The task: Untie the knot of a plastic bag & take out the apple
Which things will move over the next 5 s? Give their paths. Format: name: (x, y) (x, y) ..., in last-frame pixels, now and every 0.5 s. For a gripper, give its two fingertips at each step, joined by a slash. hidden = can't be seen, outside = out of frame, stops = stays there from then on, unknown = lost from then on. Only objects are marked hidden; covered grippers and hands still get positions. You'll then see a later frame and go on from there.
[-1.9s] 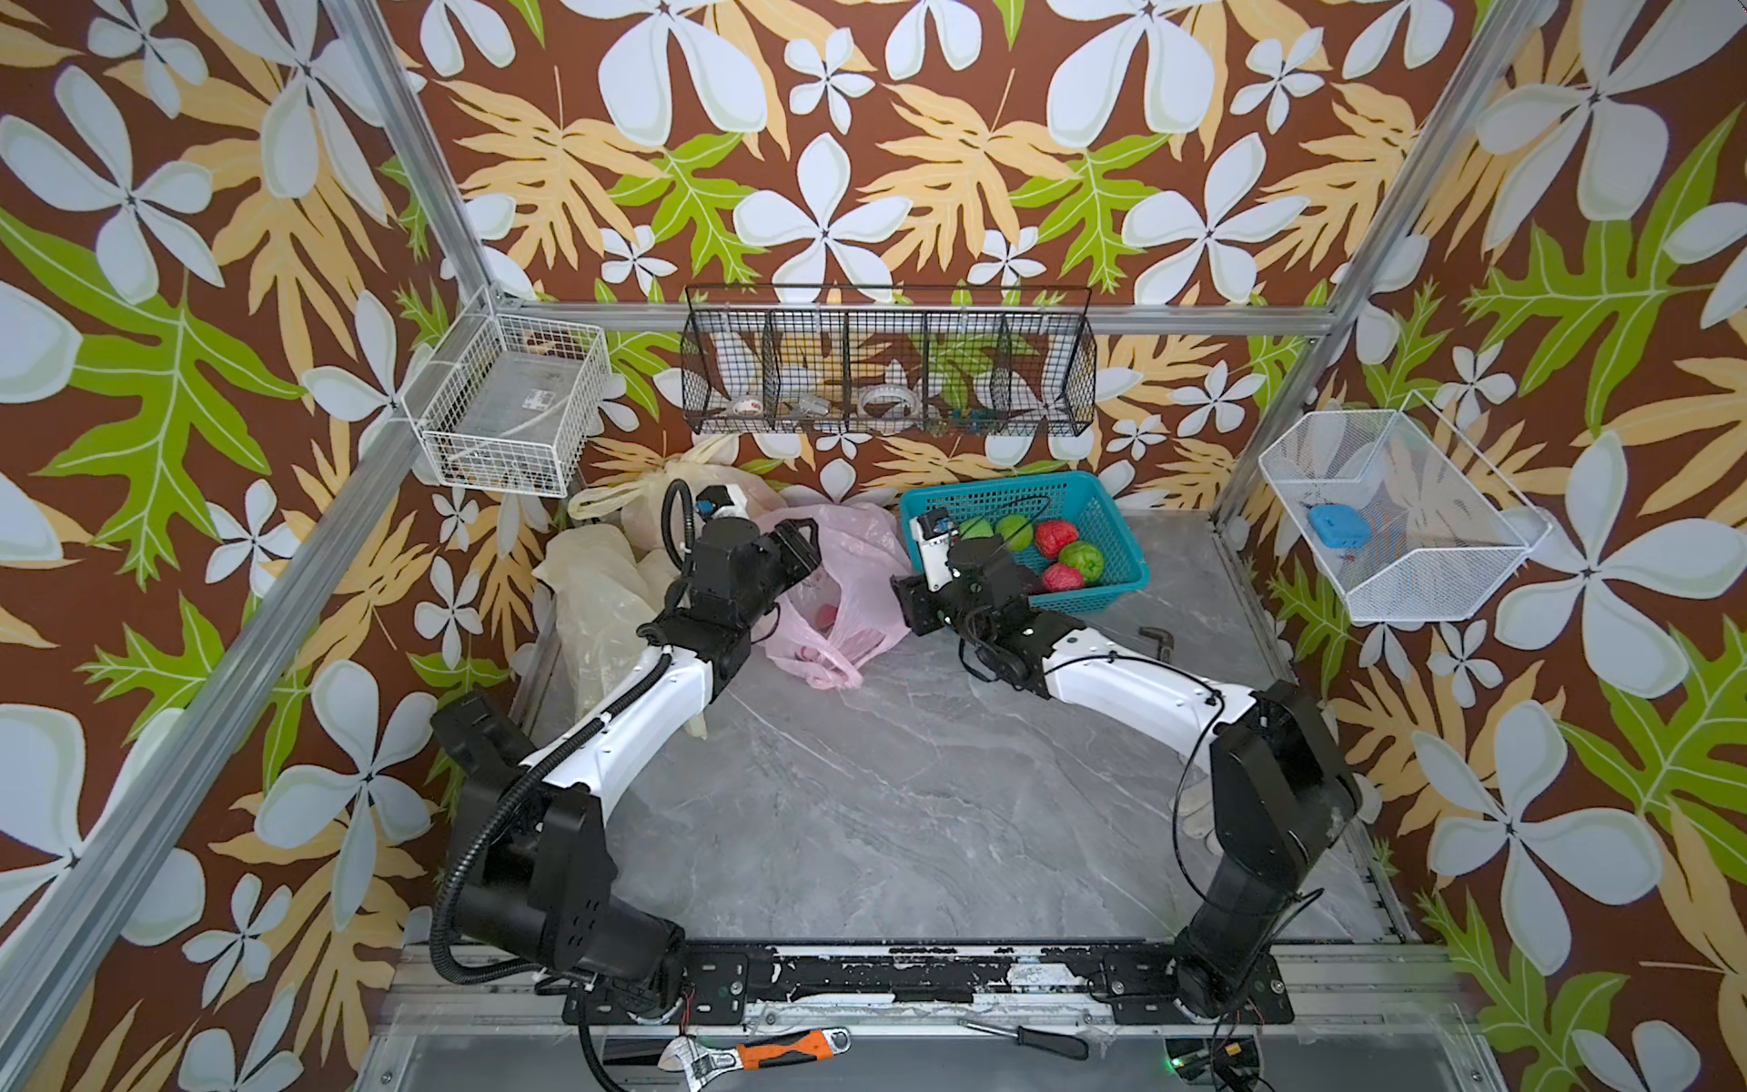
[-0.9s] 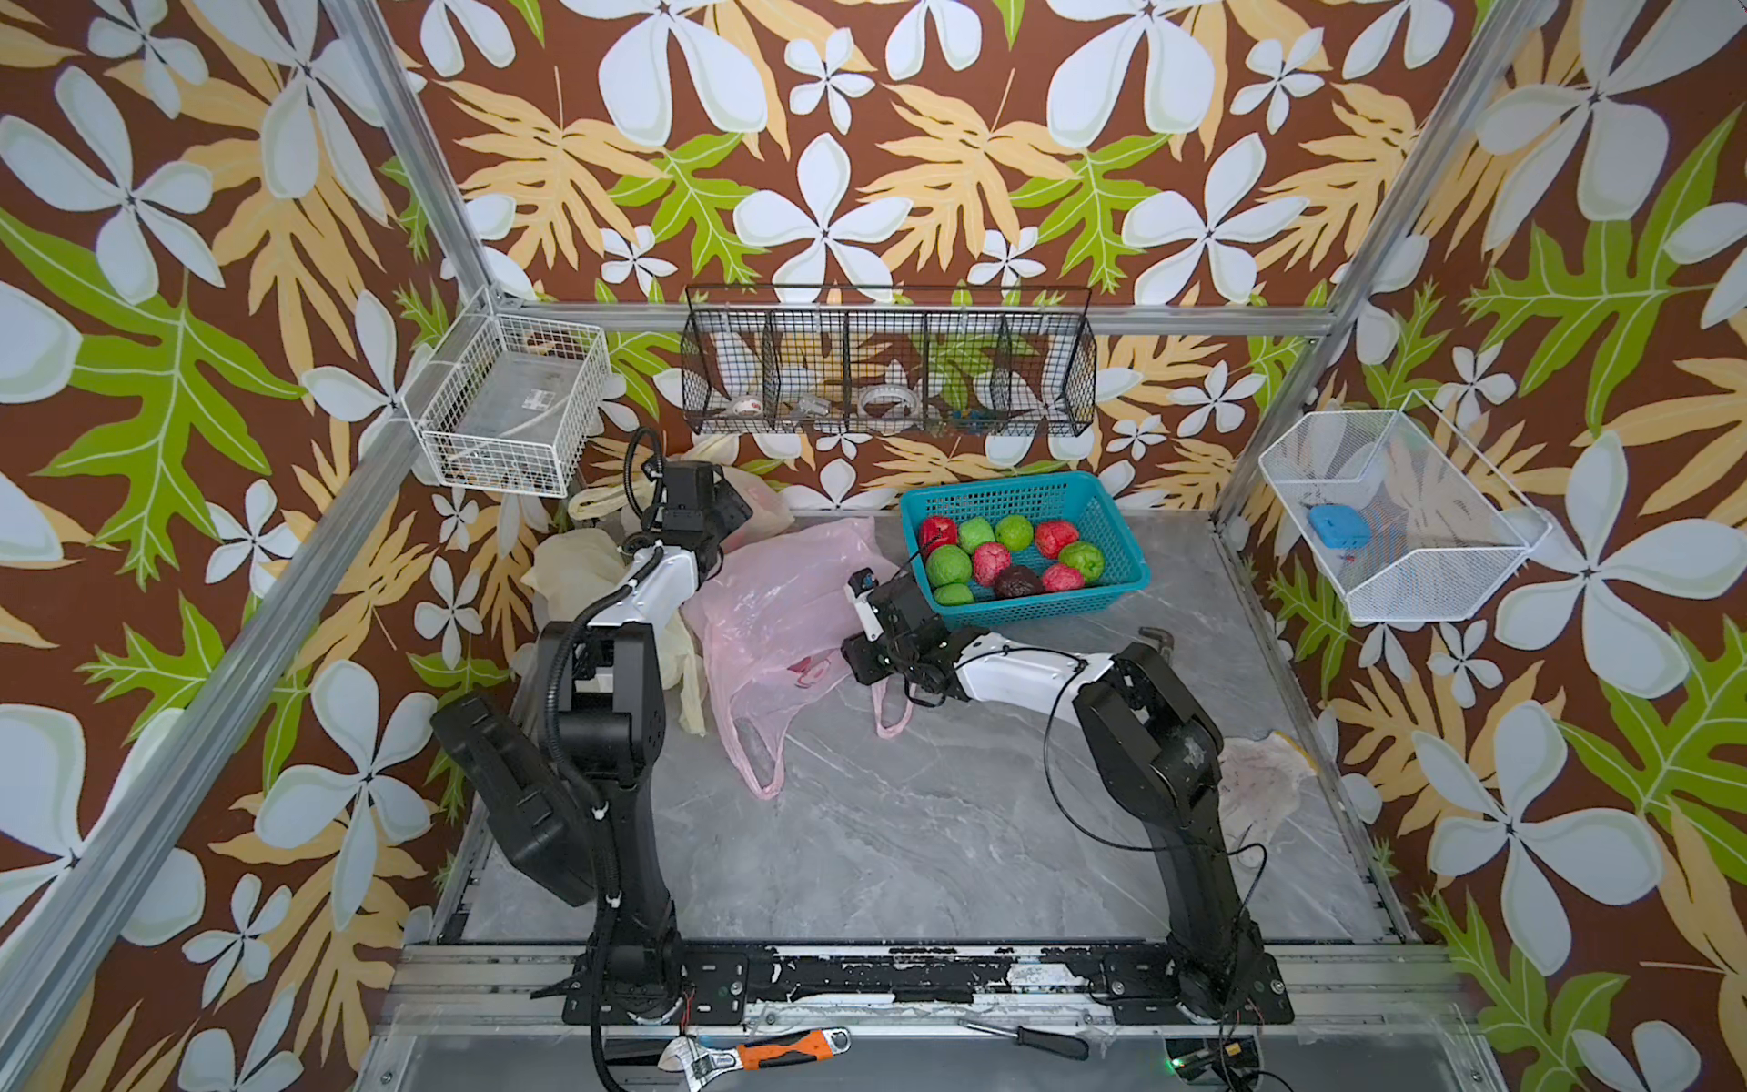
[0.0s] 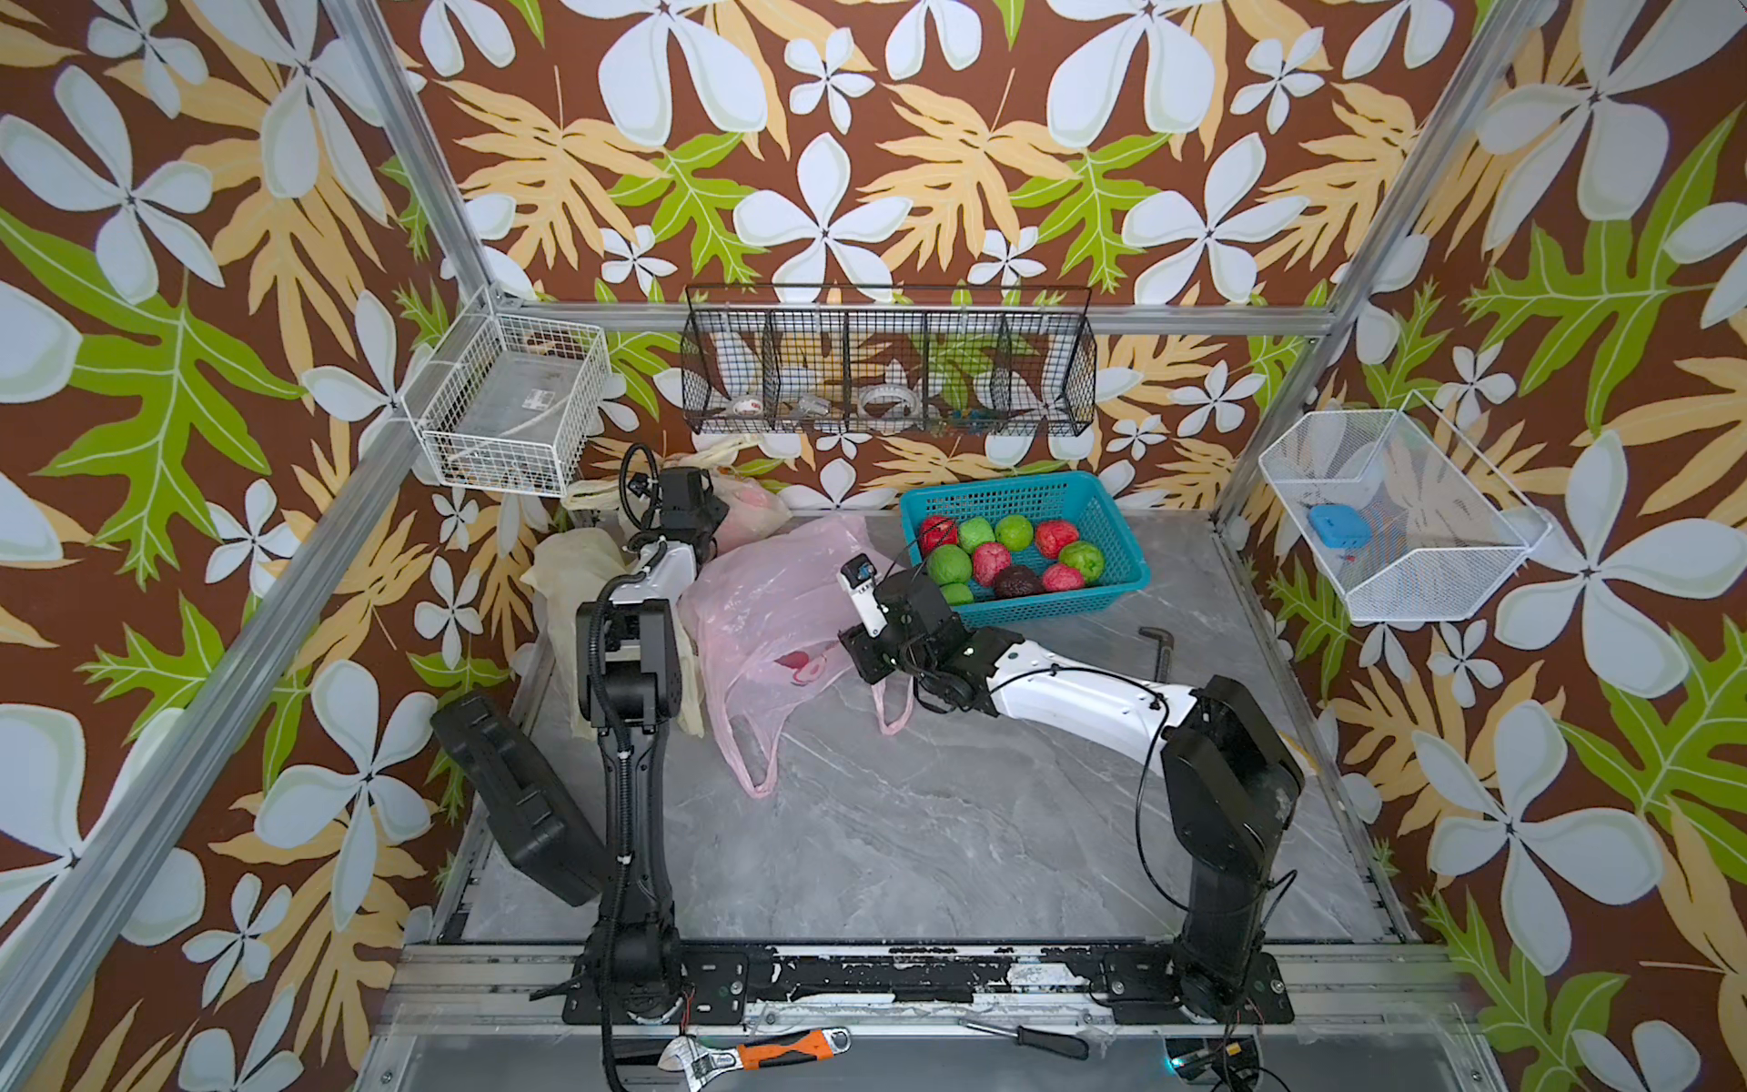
pink plastic bag: (792, 631) (802, 663) (808, 685) (811, 685) (810, 617) (804, 563) (798, 546) (791, 528) stops
large pale yellow plastic bag: (611, 622) (618, 670) (622, 702) (624, 708) (637, 707) (637, 698) (625, 687) (613, 676) (623, 678) stops
cream plastic bag with orange print: (688, 508) (684, 515) (685, 520) (703, 528) (706, 519) (741, 550) (806, 615) (872, 681) (892, 745) (887, 770) (887, 770)
bright red apple: hidden hidden (696, 551) (693, 569) (679, 575) (722, 609) (811, 668) (901, 727) (935, 792) (934, 819) (934, 819)
robot's left gripper: (702, 514)/(713, 499) (690, 488)/(692, 486) (677, 482)/(679, 481) (698, 490)/(700, 489) (690, 476)/(692, 475) (705, 472)/(707, 471) (796, 485)/(798, 485) (894, 583)/(915, 596) (694, 546)/(771, 535) (666, 638)/(697, 631) (730, 560)/(748, 559)
robot's right gripper: (839, 638)/(867, 620) (857, 633)/(886, 614) (865, 661)/(894, 642) (846, 704)/(873, 684) (774, 665)/(797, 649) (801, 589)/(829, 576) (914, 611)/(951, 596) (1063, 612)/(1111, 610) (1015, 642)/(1059, 635) (997, 674)/(1037, 665) (994, 688)/(1032, 681)

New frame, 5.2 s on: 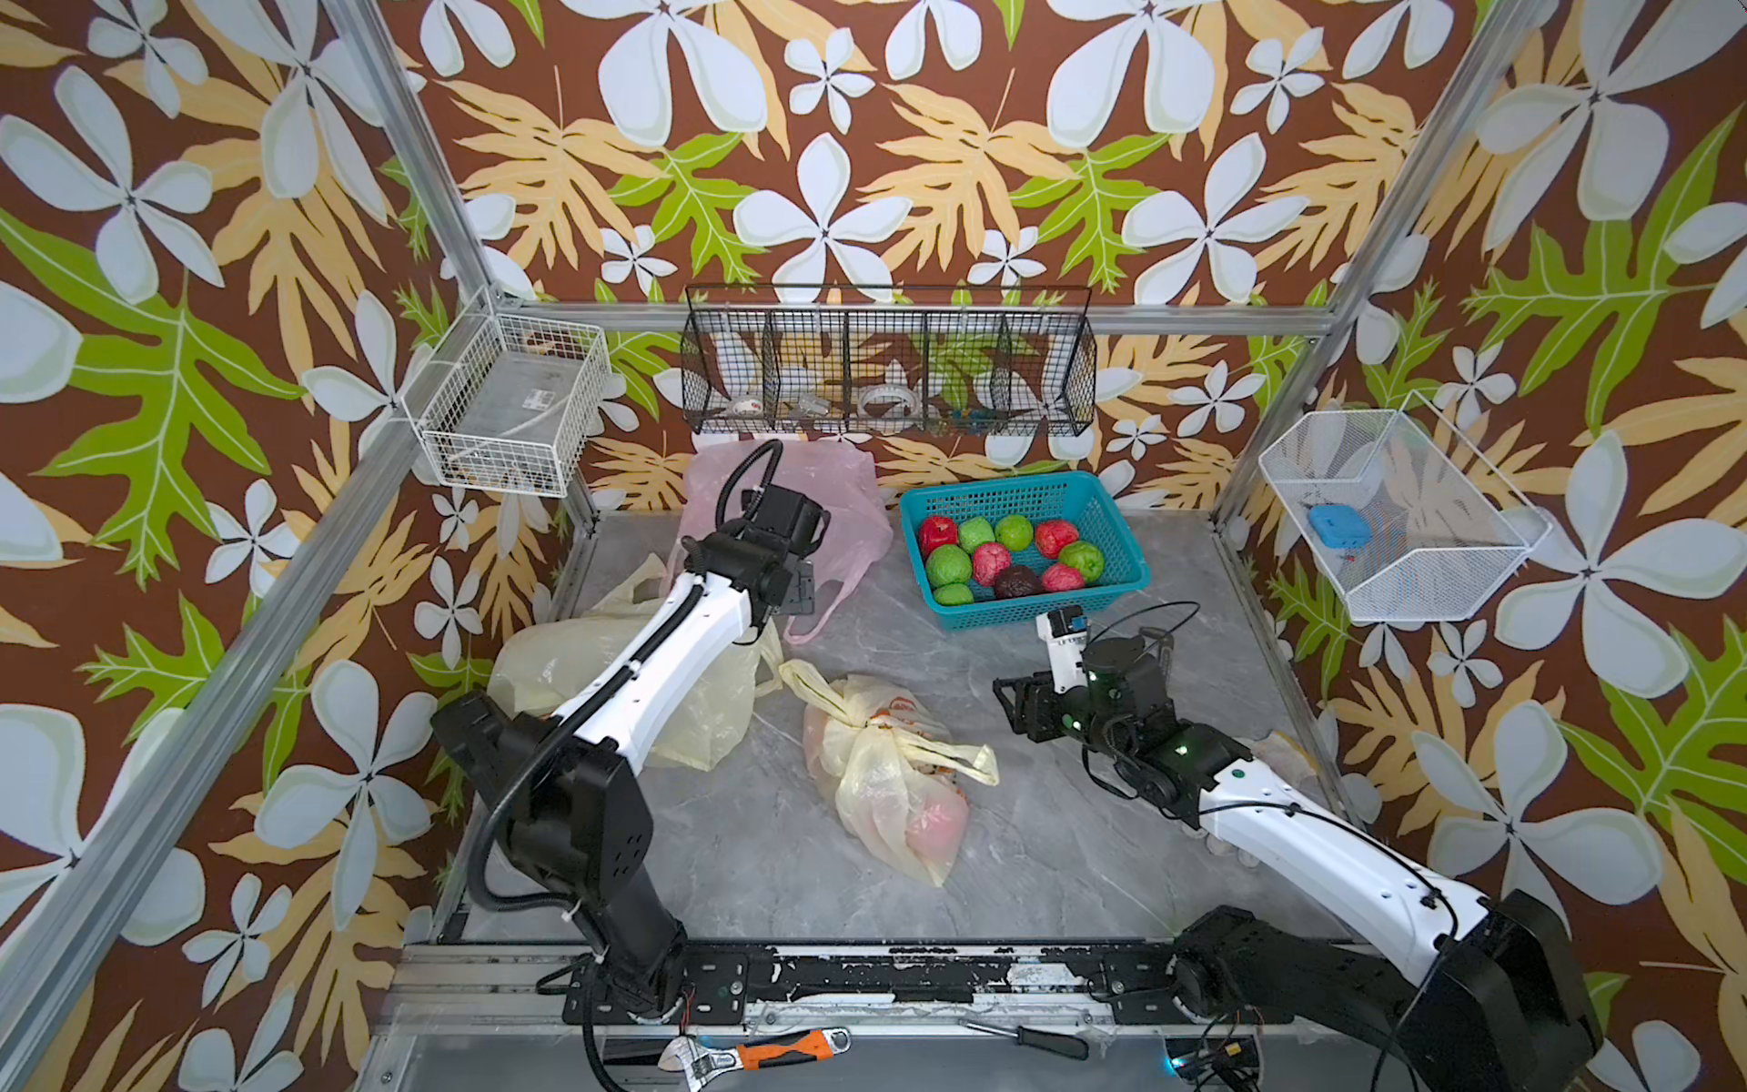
large pale yellow plastic bag: (630, 680) (637, 662) (702, 597) (689, 662) (641, 678) stops
cream plastic bag with orange print: (887, 770) (887, 770) (887, 770) (887, 770) (885, 770) (882, 776) (882, 785) (886, 760) (895, 740) (906, 736) (914, 727)
bright red apple: (934, 819) (934, 819) (934, 819) (934, 819) (934, 821) (929, 837) hidden hidden (925, 770) stops
robot's left gripper: (717, 591)/(788, 590) (706, 598)/(709, 598) (663, 541)/(666, 540) (581, 636)/(636, 612) (724, 630)/(772, 628) (782, 666)/(828, 662) (828, 706)/(874, 707) (844, 730)/(847, 730) (817, 745)/(819, 745) (822, 723)/(825, 723) (819, 725)/(822, 724)
robot's right gripper: (993, 687)/(1030, 680) (987, 700)/(1024, 693) (973, 696)/(1010, 686) (948, 717)/(985, 700) (921, 733)/(963, 708) (853, 766)/(869, 757) (872, 806)/(874, 804) (935, 744)/(939, 739) (1020, 711)/(1042, 701) (944, 732)/(988, 689) (938, 722)/(957, 697)

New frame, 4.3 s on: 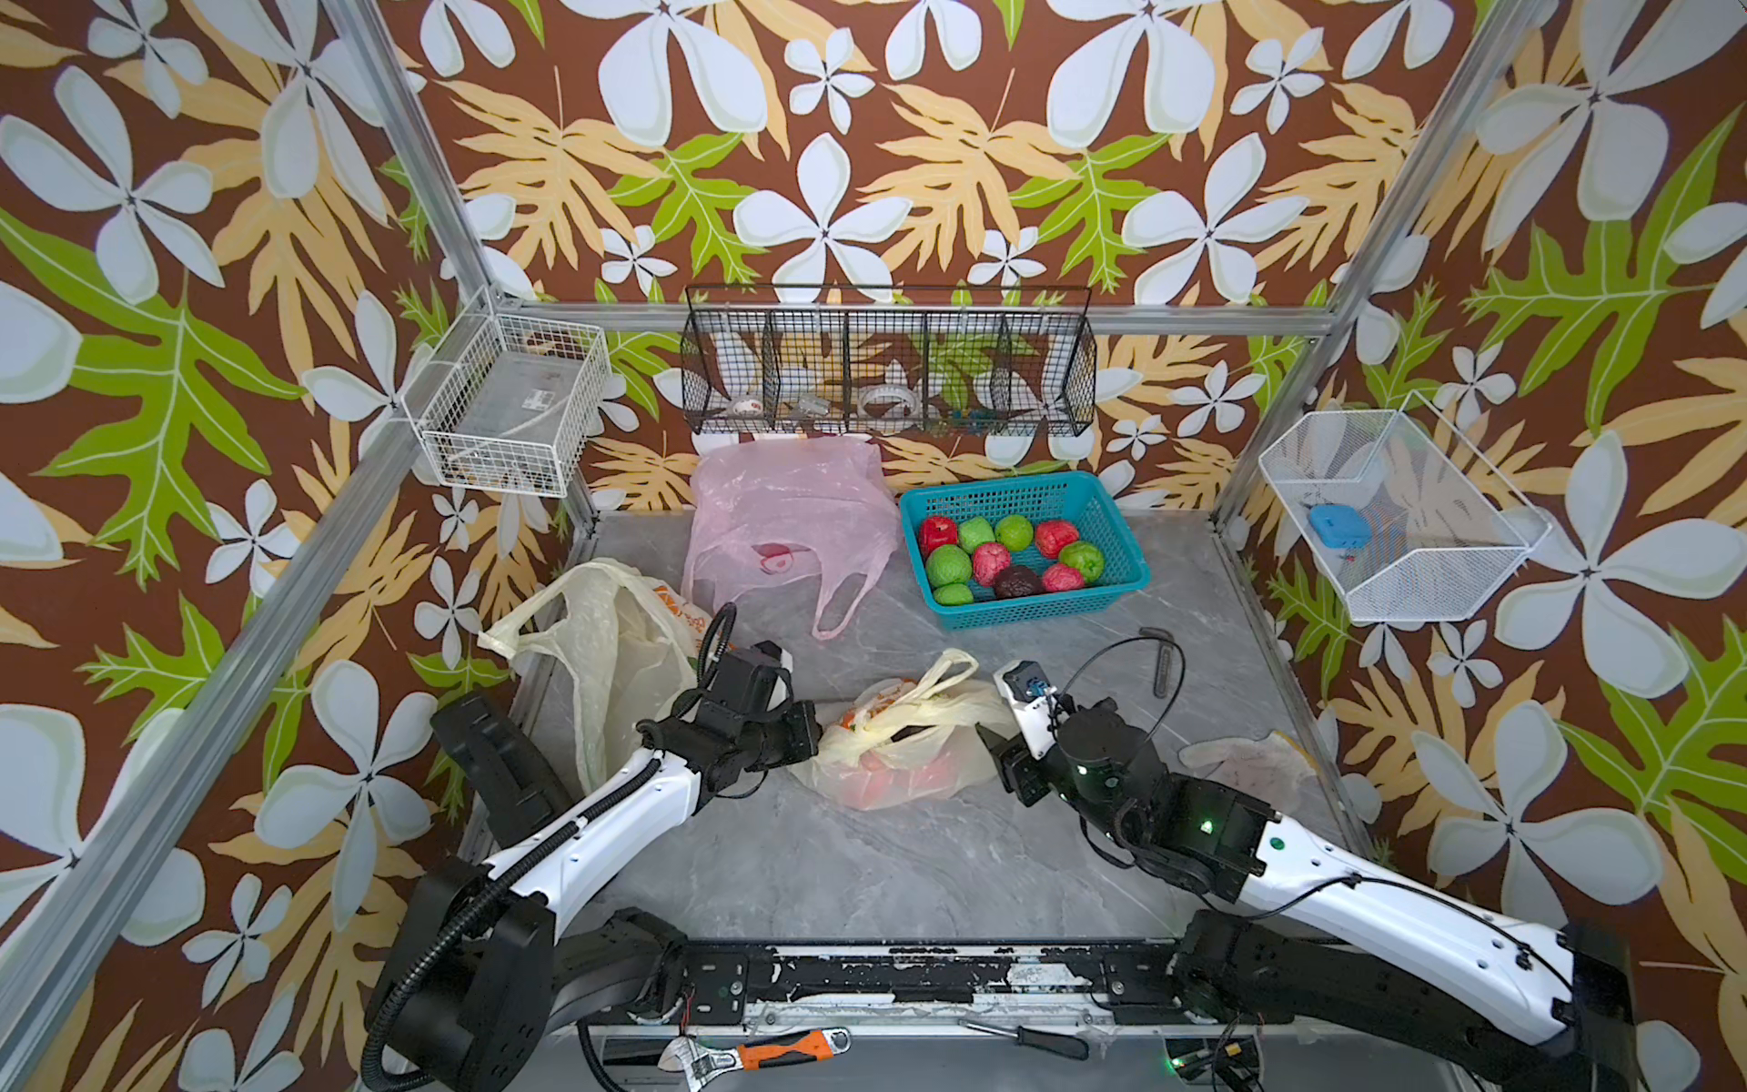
cream plastic bag with orange print: (904, 740) (911, 730) (918, 721) (923, 704) (923, 685) (923, 694) (925, 699) (928, 703) (926, 707) (934, 709) (935, 726)
bright red apple: (928, 770) (933, 766) (939, 761) (941, 730) (942, 670) (953, 669) (940, 682) (928, 696) (927, 699) (922, 712) (916, 732)
robot's left gripper: (819, 732)/(822, 732) (821, 723)/(824, 723) (812, 739)/(815, 738) (801, 711)/(828, 710) (842, 677)/(883, 679) (907, 654)/(959, 661) (869, 695)/(885, 697) (867, 729)/(871, 729) (887, 708)/(890, 708) (885, 716)/(888, 716) (874, 726)/(878, 726)
robot's right gripper: (977, 727)/(1018, 699) (926, 747)/(961, 699) (1007, 644)/(1010, 643) (990, 615)/(994, 614) (958, 600)/(989, 586) (978, 632)/(1021, 624) (1009, 663)/(1037, 658) (1002, 631)/(1045, 624) (982, 651)/(1025, 636) (913, 764)/(929, 757) (937, 849)/(939, 848)

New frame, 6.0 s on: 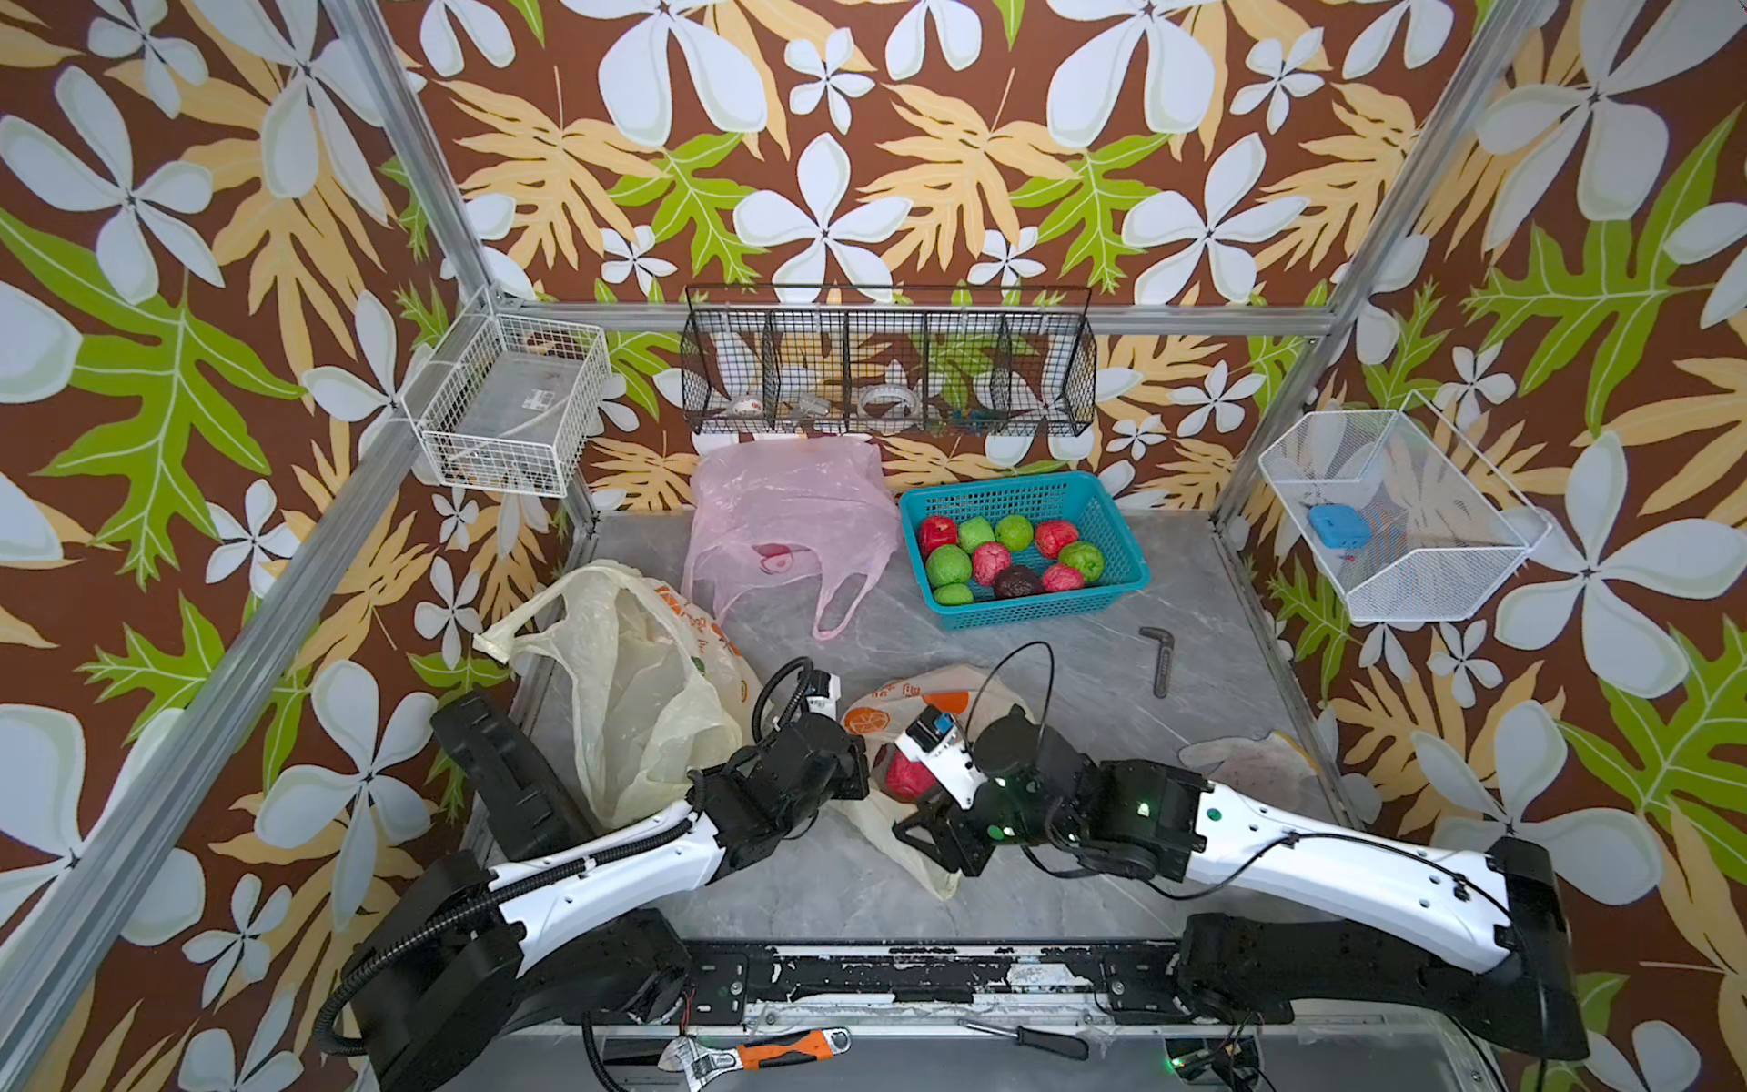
cream plastic bag with orange print: (931, 767) (931, 767) (935, 767) (934, 763) (934, 756) (927, 749) (932, 741) stops
bright red apple: (906, 773) (904, 773) (902, 773) hidden hidden (920, 732) hidden hidden hidden hidden (1037, 551)
robot's left gripper: (859, 743)/(862, 743) (855, 748)/(858, 748) (860, 748)/(864, 748) (869, 753)/(872, 753) (868, 745)/(871, 745) (869, 726)/(872, 726) (869, 726)/(872, 726) (888, 718)/(891, 718) (889, 722)/(892, 722) (894, 701)/(897, 702) (881, 706)/(884, 707)
robot's right gripper: (895, 834)/(916, 807) (897, 765)/(900, 763) (889, 775)/(940, 763) (886, 757)/(936, 754) (879, 756)/(913, 750) (892, 753)/(928, 738) (928, 606)/(965, 602) (950, 566)/(984, 562) (1001, 539)/(1047, 537) (1006, 523)/(1057, 521) (966, 569)/(1012, 562)

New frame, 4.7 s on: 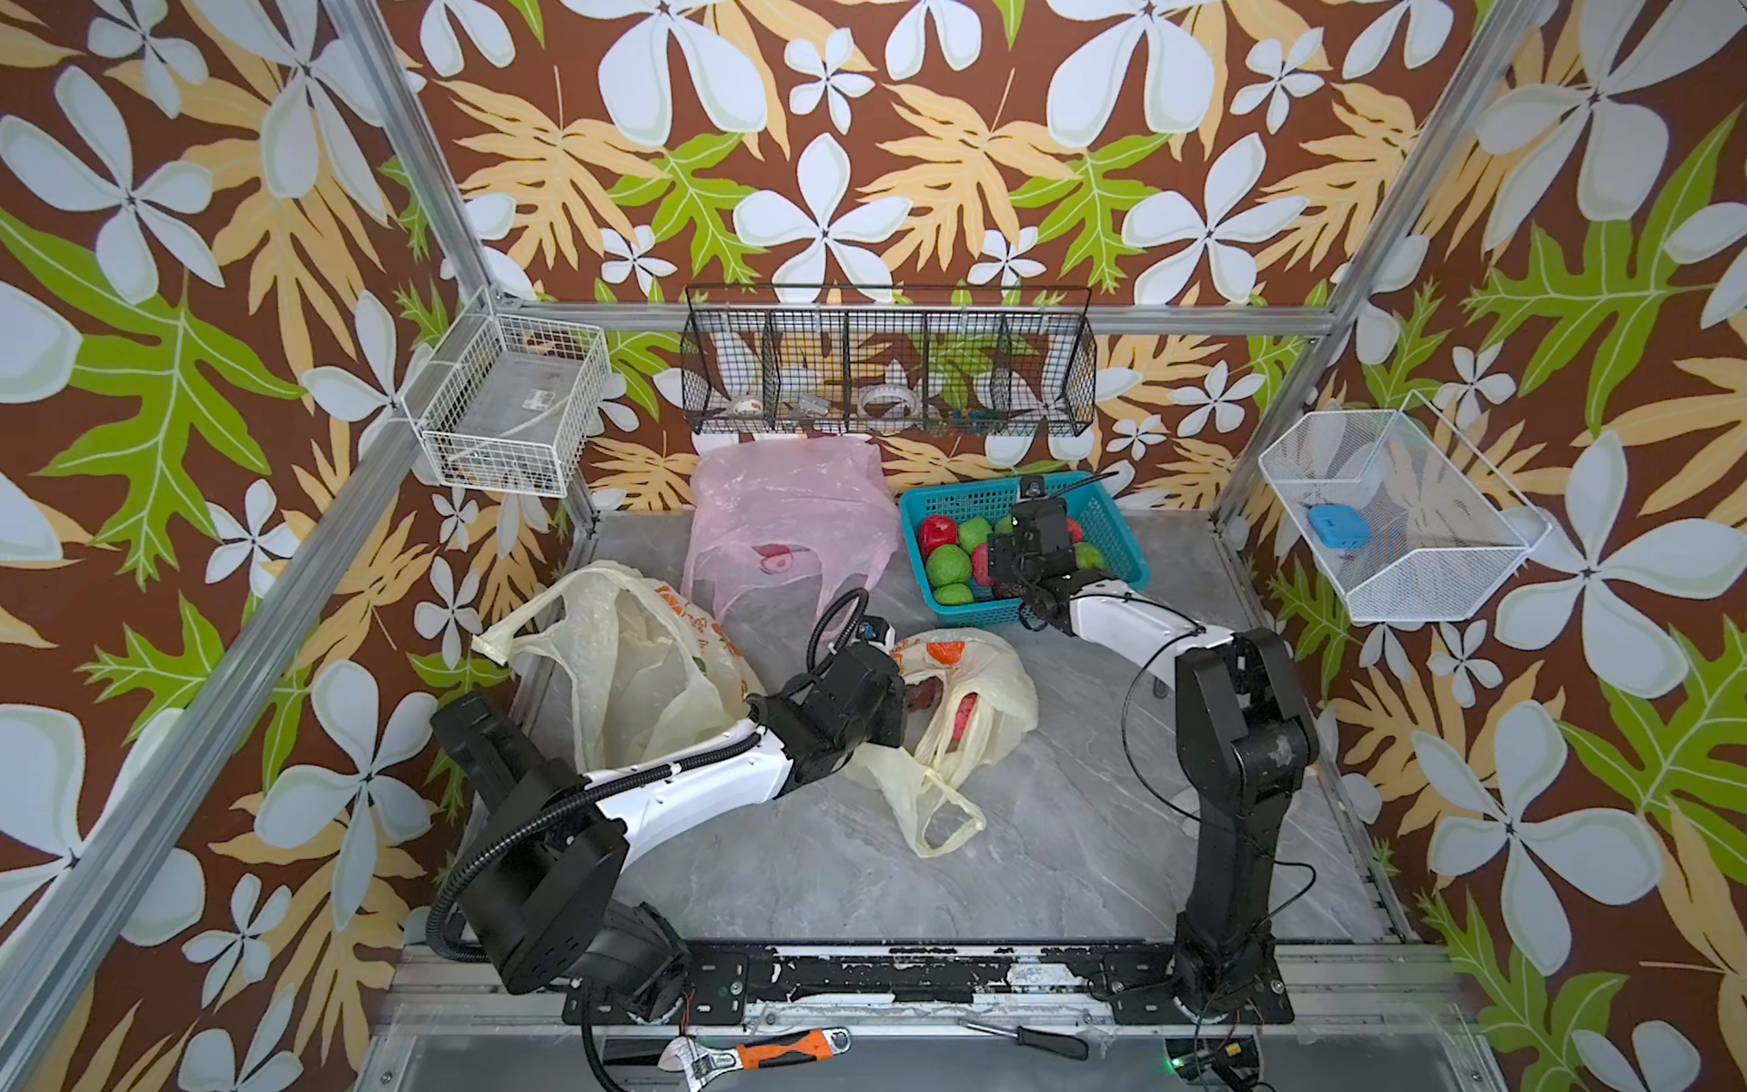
cream plastic bag with orange print: (944, 729) (942, 740) (929, 729) (916, 718) (906, 707) (920, 715) (925, 713) (922, 709) (910, 717) stops
dark red apple: (964, 715) (953, 721) hidden hidden hidden hidden (882, 721) (880, 687) (877, 646) (937, 577) (952, 564)
robot's left gripper: (891, 697)/(894, 697) (870, 715)/(874, 716) (860, 712)/(864, 713) (841, 682)/(844, 682) (860, 667)/(863, 667) (851, 685)/(854, 685) (832, 683)/(835, 683) (831, 706)/(834, 706) (830, 690)/(833, 690) (806, 701)/(809, 701) (798, 716)/(801, 715)
robot's right gripper: (997, 541)/(1044, 539) (953, 594)/(993, 585) (880, 730)/(892, 723) (857, 716)/(893, 701) (822, 696)/(866, 675) (858, 699)/(883, 686) (874, 736)/(899, 717) (898, 713)/(926, 695) (872, 671)/(900, 649) (992, 582)/(1025, 579) (975, 564)/(1005, 564)

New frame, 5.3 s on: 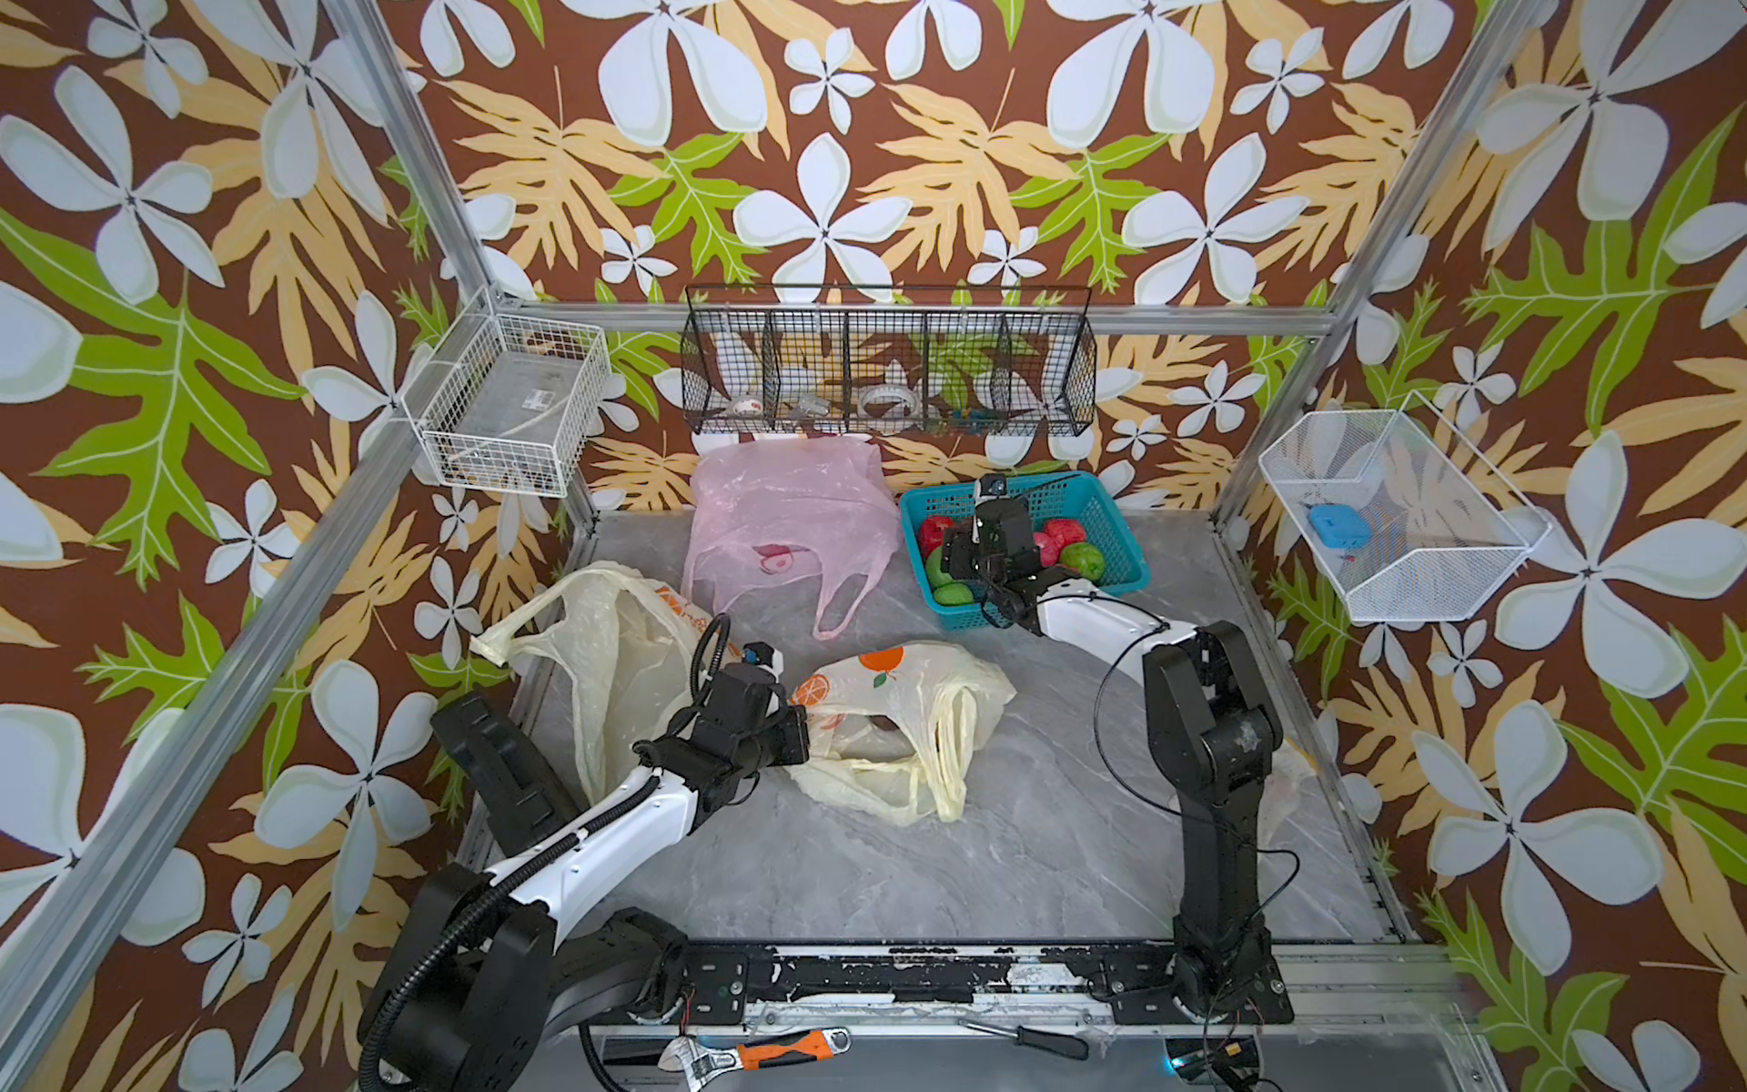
cream plastic bag with orange print: (901, 723) (905, 724) (909, 725) (914, 723) (918, 703) (914, 685) (913, 689) (920, 706) (919, 711) (914, 714) (909, 721)
dark red apple: (961, 557) (972, 565) (982, 573) stops
dark brown round fruit: hidden hidden hidden hidden hidden hidden hidden (893, 702) (891, 684) (917, 642) (953, 603)
robot's left gripper: (801, 724)/(803, 723) (811, 706)/(813, 706) (817, 689)/(820, 689) (824, 692)/(826, 692) (849, 705)/(851, 705) (847, 695)/(849, 695) (840, 715)/(842, 715) (834, 711)/(836, 711) (833, 719)/(836, 718) (833, 717)/(835, 717) (818, 737)/(820, 736)
robot's right gripper: (944, 536)/(990, 535) (960, 540)/(1006, 537) (887, 640)/(918, 627) (855, 703)/(867, 698) (865, 685)/(897, 668) (879, 671)/(915, 651) (876, 678)/(898, 663) (886, 719)/(910, 699) (876, 691)/(903, 671) (874, 657)/(902, 638) (962, 587)/(996, 573)

